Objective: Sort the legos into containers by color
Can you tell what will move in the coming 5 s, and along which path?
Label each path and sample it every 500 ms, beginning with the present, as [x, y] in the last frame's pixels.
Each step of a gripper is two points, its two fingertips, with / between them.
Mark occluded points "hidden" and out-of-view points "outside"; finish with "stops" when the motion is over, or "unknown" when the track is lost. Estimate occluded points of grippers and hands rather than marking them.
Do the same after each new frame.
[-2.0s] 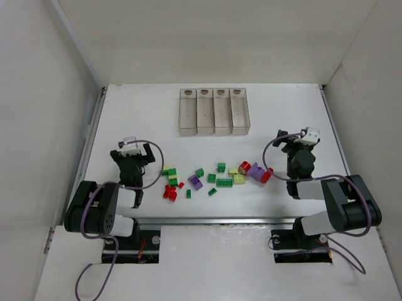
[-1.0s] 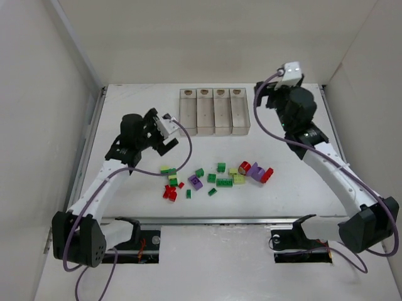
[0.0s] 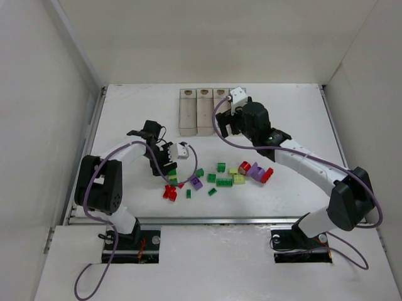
green square lego brick: [173, 182] [177, 180] [187, 121] [194, 111] [200, 110] [200, 110] [217, 105] [220, 103] [219, 101] [214, 94] [205, 95]
large lime lego brick: [172, 177] [175, 175] [183, 118] [190, 108] [197, 108] [196, 107] [213, 102] [217, 101] [215, 101] [209, 94] [199, 95]
green square lego brick: [172, 172] [175, 170] [178, 114] [185, 106] [193, 107] [193, 107] [211, 103] [214, 103] [212, 104] [204, 95] [194, 97]
long green lego brick: hidden hidden hidden hidden [190, 115] [189, 113] [182, 112] [167, 151] stops
robot's left gripper: [165, 163]/[166, 174] [167, 167]/[168, 173] [169, 119]/[175, 123] [181, 112]/[186, 114] [187, 116]/[191, 117] [184, 115]/[189, 116] [175, 116]/[181, 117] [160, 153]/[165, 156] [155, 147]/[170, 159] [149, 95]/[164, 117] [179, 90]/[192, 112]
robot's right gripper: [218, 123]/[237, 112] [219, 123]/[238, 112] [221, 105]/[239, 94] [200, 116]/[211, 98] [198, 115]/[205, 103] [199, 112]/[203, 105] [214, 107]/[219, 101] [217, 106]/[222, 100] [217, 106]/[222, 101] [211, 98]/[216, 93] [202, 98]/[206, 94]

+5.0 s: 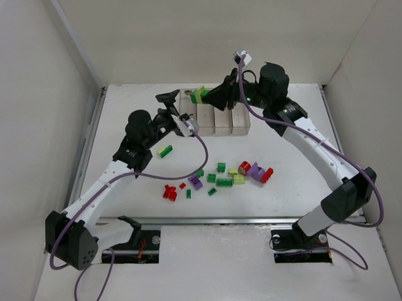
green square lego brick: [205, 95] [201, 100] [201, 100] [201, 102] [215, 98] [228, 89] hidden [242, 117] stops
large lime lego brick: [199, 95] [195, 100] [194, 99] [195, 100] [189, 100] [187, 98] [187, 98] [190, 102] [192, 103] [193, 104] [202, 103]
green square lego brick: [194, 97] [190, 101] [189, 100] [190, 102] [184, 102] hidden hidden hidden hidden hidden hidden
robot's left gripper: [179, 90]/[192, 113] [183, 89]/[192, 103] [189, 94]/[193, 101] [189, 99]/[193, 105] [182, 102]/[186, 108] [180, 102]/[184, 108] [180, 104]/[184, 109] [183, 106]/[187, 111] [188, 108]/[191, 114] stops
robot's right gripper: [202, 98]/[206, 94] [198, 104]/[202, 99] [197, 103]/[201, 98] [199, 105]/[203, 101] [213, 99]/[217, 96] [223, 89]/[229, 87] [237, 113]/[247, 114] [225, 108]/[240, 105] [196, 109]/[202, 98] [189, 106]/[193, 99] [189, 104]/[191, 101]

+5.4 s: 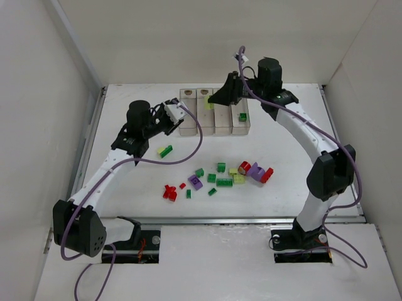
large lime lego brick: [209, 102] [223, 102] [221, 119] stops
robot's left gripper: [180, 111]/[183, 117] [179, 112]/[183, 117] [180, 112]/[184, 118] [185, 115]/[188, 121] [186, 114]/[189, 120] [185, 112]/[188, 118] [184, 111]/[187, 117] [179, 117]/[180, 117] [179, 117]/[180, 118] [184, 124]/[185, 125] [191, 129]/[191, 132]
robot's right gripper: [208, 100]/[210, 98] [221, 94]/[226, 94] [218, 107]/[233, 107] [203, 98]/[211, 93] [186, 111]/[192, 106] [178, 115]/[182, 111] [181, 113]/[183, 111] [211, 99]/[214, 99] [233, 102]/[240, 102] [231, 115]/[247, 114] [224, 98]/[235, 92]

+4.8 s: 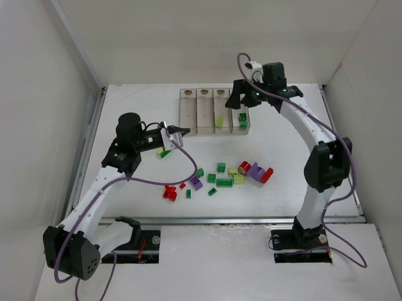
long green lego brick: [166, 151] [166, 151] [166, 151] [166, 152] [165, 140] [160, 88] [175, 73] [183, 71] [185, 71] [184, 70] [183, 69]
small lime lego brick: [161, 150] [161, 150] [161, 150] [161, 151] [160, 139] [157, 92] [175, 78] [183, 77] [185, 77] [184, 76] [182, 77]
robot's left gripper: [190, 129]/[190, 130] [181, 116]/[190, 140] [173, 134]/[180, 147] [171, 145]/[175, 153] [172, 148]/[173, 150] [151, 75]/[153, 74] [178, 64]/[179, 62] [185, 64]/[186, 62] [185, 64]/[186, 62] [185, 64]/[185, 62] [184, 60]/[185, 58]
robot's right gripper: [226, 105]/[240, 102] [222, 105]/[233, 100] [220, 110]/[230, 105] [218, 113]/[229, 108] [219, 113]/[229, 108] [214, 108]/[226, 100] [180, 92]/[194, 83] [176, 87]/[191, 84] [179, 81]/[191, 78] [180, 79]/[187, 77] [178, 79]/[185, 77]

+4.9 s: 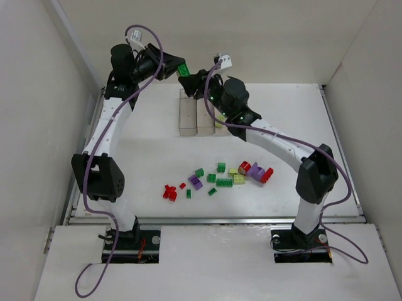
long green lego brick: [183, 69] [183, 66] [175, 79] [174, 93] [183, 99] [189, 101] [194, 98] [199, 92] [233, 86] [239, 105] [237, 111]
small lime lego brick: [182, 75] [179, 89] [216, 94] [228, 118] [228, 127] stops
robot's left gripper: [184, 62]/[184, 60] [185, 58]/[186, 56] [169, 71]/[171, 70] [176, 87]/[178, 86] [186, 90]/[188, 90] [197, 91]/[198, 91] [199, 89]/[200, 90] [198, 89]/[202, 92] [165, 73]/[185, 85] [132, 83]/[155, 92] [164, 111]/[176, 127]
robot's right gripper: [179, 79]/[185, 77] [173, 94]/[179, 92] [220, 99]/[227, 99] [214, 110]/[230, 110] [199, 113]/[209, 100] [185, 120]/[187, 109] [188, 108]/[190, 101] [190, 106]/[190, 105] [230, 93]/[232, 93] [243, 110]/[251, 109] [238, 108]/[256, 106]

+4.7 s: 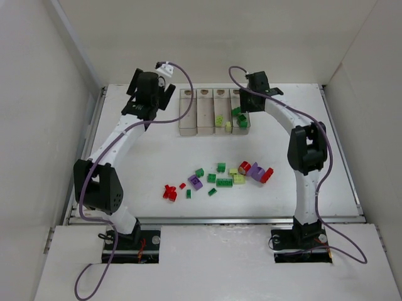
small green lego brick: [199, 172] [199, 172] [199, 172] [199, 172] hidden hidden [203, 107] [213, 99] [214, 100] hidden hidden
robot's left gripper: [138, 86]/[160, 97] [169, 138]/[174, 157] [179, 150]/[180, 172] [205, 156]/[205, 175] [201, 162]/[202, 174] [206, 148]/[207, 152] [203, 94]/[205, 96] [215, 91]/[216, 93] [219, 94]/[220, 96] [201, 82]/[216, 95] [155, 86]/[178, 95]
robot's right gripper: [242, 111]/[252, 110] [241, 104]/[261, 102] [229, 126]/[248, 119] [229, 126]/[247, 118] [231, 129]/[249, 121] [231, 127]/[249, 119] [224, 113]/[237, 101] [210, 111]/[216, 98] [210, 108]/[211, 103] [218, 101]/[223, 98] [236, 104]/[243, 103]

